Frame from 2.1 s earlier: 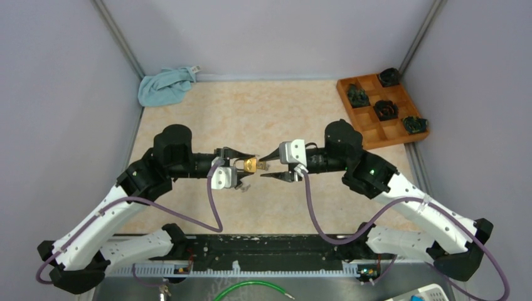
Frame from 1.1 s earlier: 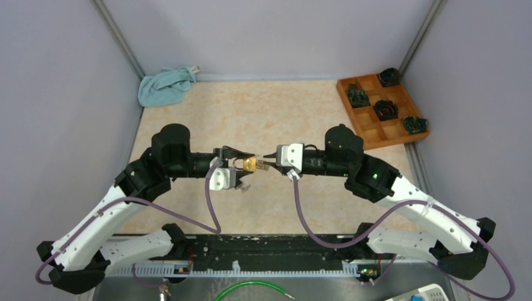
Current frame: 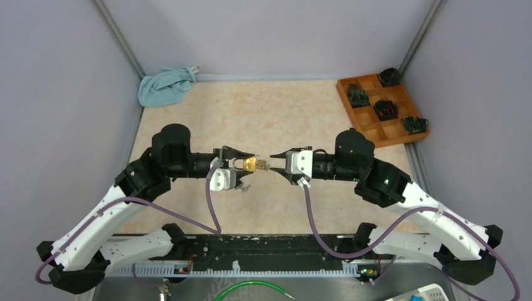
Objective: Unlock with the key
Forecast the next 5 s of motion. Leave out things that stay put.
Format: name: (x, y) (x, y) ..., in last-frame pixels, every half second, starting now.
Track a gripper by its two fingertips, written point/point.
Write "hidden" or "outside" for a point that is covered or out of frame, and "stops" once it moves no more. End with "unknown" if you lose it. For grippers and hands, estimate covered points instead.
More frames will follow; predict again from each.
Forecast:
robot's left gripper: (254, 157)/(253, 170) (254, 157)/(253, 171) (255, 157)/(254, 171) (255, 156)/(254, 170) (251, 149)/(250, 160) stops
robot's right gripper: (269, 167)/(269, 157) (264, 171)/(264, 160) (258, 165)/(258, 162) (257, 164)/(257, 163) (252, 158)/(252, 157) (250, 159)/(250, 158) (249, 165)/(254, 151) (255, 154)/(261, 137) (249, 163)/(251, 149) (246, 157)/(250, 143) (255, 154)/(257, 141)

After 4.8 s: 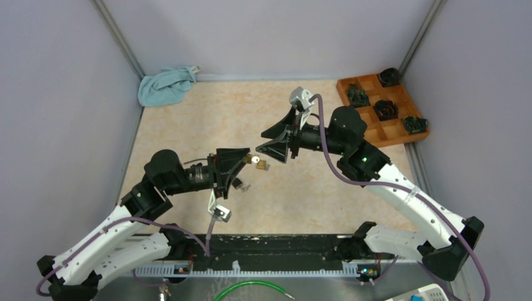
large brass padlock: (244, 159) (245, 158) (244, 155) (254, 152) (257, 161) (253, 161) (252, 158) (249, 159) (244, 165) stops
small silver key: (254, 160) (255, 158) (255, 156) (266, 154) (268, 161) (264, 162) (263, 159) (261, 159) (255, 165) stops
robot's left gripper: (250, 151)/(250, 157) (251, 150)/(251, 156) (251, 149)/(251, 155) (247, 130)/(250, 160) (250, 153)/(250, 170) (251, 163)/(251, 164) (247, 159)/(247, 159) (248, 153)/(248, 174) (249, 172)/(249, 174) (247, 167)/(247, 169) (247, 158)/(248, 160)
robot's right gripper: (256, 147)/(260, 134) (251, 163)/(252, 150) (244, 157)/(244, 155) (256, 154)/(256, 153) (260, 160)/(260, 159) (255, 163)/(256, 161) (255, 161)/(255, 159) (251, 160)/(251, 159) (245, 170)/(246, 162) (257, 153)/(261, 145) (256, 156)/(259, 152)

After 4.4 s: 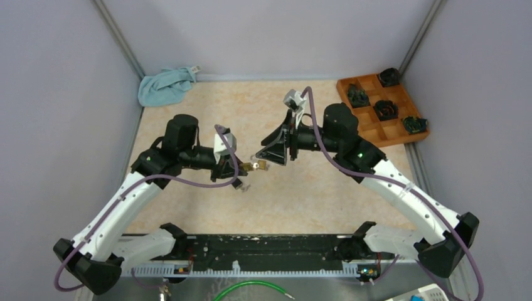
large brass padlock: (244, 167) (244, 164) (244, 160) (243, 158) (243, 157) (240, 147) (239, 139) (238, 133) (243, 135) stops
small silver key: (254, 165) (254, 163) (254, 160) (254, 158) (254, 157) (252, 147) (250, 139) (249, 133) (251, 136) stops
robot's left gripper: (248, 170)/(248, 172) (247, 158)/(247, 160) (248, 159)/(248, 161) (248, 161)/(248, 163) (247, 159)/(247, 161) (245, 146)/(246, 148) (241, 134)/(242, 137) (240, 126)/(240, 128) stops
robot's right gripper: (256, 153)/(260, 143) (256, 156)/(259, 152) (257, 153)/(258, 151) (255, 153)/(255, 153) (254, 153)/(254, 153) (252, 143)/(252, 143) (248, 136)/(248, 136) (247, 131)/(247, 131) (244, 130)/(244, 130) (256, 132)/(259, 130) (263, 149)/(269, 139)

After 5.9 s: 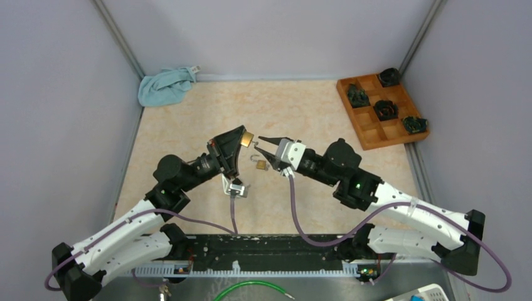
large brass padlock: (244, 138) (244, 139) (242, 138) (239, 138) (238, 137) (238, 141) (243, 153) (247, 164) (248, 172) stops
small silver key: (254, 143) (254, 143) (251, 143) (249, 142) (247, 144) (247, 149) (250, 158) (254, 166) (256, 175) stops
robot's left gripper: (245, 128)/(245, 129) (244, 128)/(245, 129) (243, 128)/(244, 129) (240, 127)/(241, 128) (237, 128)/(238, 129) (246, 139)/(246, 141) (248, 151)/(247, 154) (253, 166)/(252, 169) (254, 173)/(253, 177) stops
robot's right gripper: (254, 145)/(258, 137) (252, 144)/(253, 140) (251, 142)/(251, 142) (249, 140)/(250, 139) (247, 141)/(247, 140) (247, 146)/(247, 145) (249, 156)/(249, 155) (254, 165)/(254, 165) (255, 172)/(255, 171) (257, 171)/(258, 165) (256, 178)/(256, 171)

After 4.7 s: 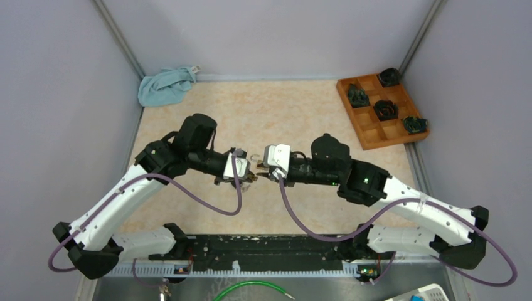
large brass padlock: (249, 176) (249, 176) (249, 167) (249, 150) (249, 134) (247, 123) (246, 126) (247, 132) (249, 136) (252, 141) (254, 142)
small silver key: (256, 178) (256, 177) (256, 167) (255, 151) (254, 134) (250, 128) (248, 133) (247, 141) (249, 143) (252, 144) (254, 143)
robot's left gripper: (254, 177)/(253, 180) (254, 177)/(253, 180) (253, 173)/(253, 176) (254, 144)/(254, 147) (252, 126)/(253, 129) (249, 122)/(250, 124) (245, 122)/(246, 125) (249, 131)/(251, 134) (252, 125)/(253, 130) (261, 144)/(261, 149) (261, 140)/(261, 145)
robot's right gripper: (256, 171)/(257, 166) (253, 177)/(253, 175) (253, 172)/(253, 172) (253, 146)/(253, 146) (253, 131)/(254, 131) (249, 127)/(252, 127) (278, 132)/(287, 124) (267, 141)/(278, 127) (260, 149)/(272, 128) (259, 153)/(264, 135) (253, 143)/(253, 142)

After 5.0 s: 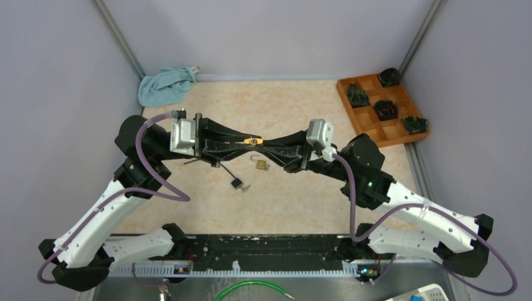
large brass padlock: (254, 141) (260, 143) (253, 134) (250, 132) (247, 129) (248, 129) (249, 130) (250, 130) (251, 129) (252, 120) (253, 113)
small silver key: (254, 143) (260, 144) (254, 136) (252, 133) (250, 131) hidden hidden hidden hidden hidden hidden
robot's left gripper: (261, 140)/(261, 144) (265, 139)/(265, 143) (253, 130)/(253, 135) (256, 124)/(257, 127) (254, 125)/(256, 129) (254, 126)/(255, 130) (255, 127)/(256, 131) (255, 129)/(257, 132) (256, 128)/(257, 132) (254, 124)/(255, 127) (249, 108)/(251, 110)
robot's right gripper: (253, 142)/(253, 141) (258, 145)/(258, 144) (262, 149)/(269, 138) (268, 125)/(272, 117) (249, 131)/(252, 128) (253, 122)/(256, 118) (252, 126)/(253, 125) (252, 127)/(254, 125) (254, 129)/(256, 126) (253, 124)/(253, 124) (251, 110)/(251, 110)

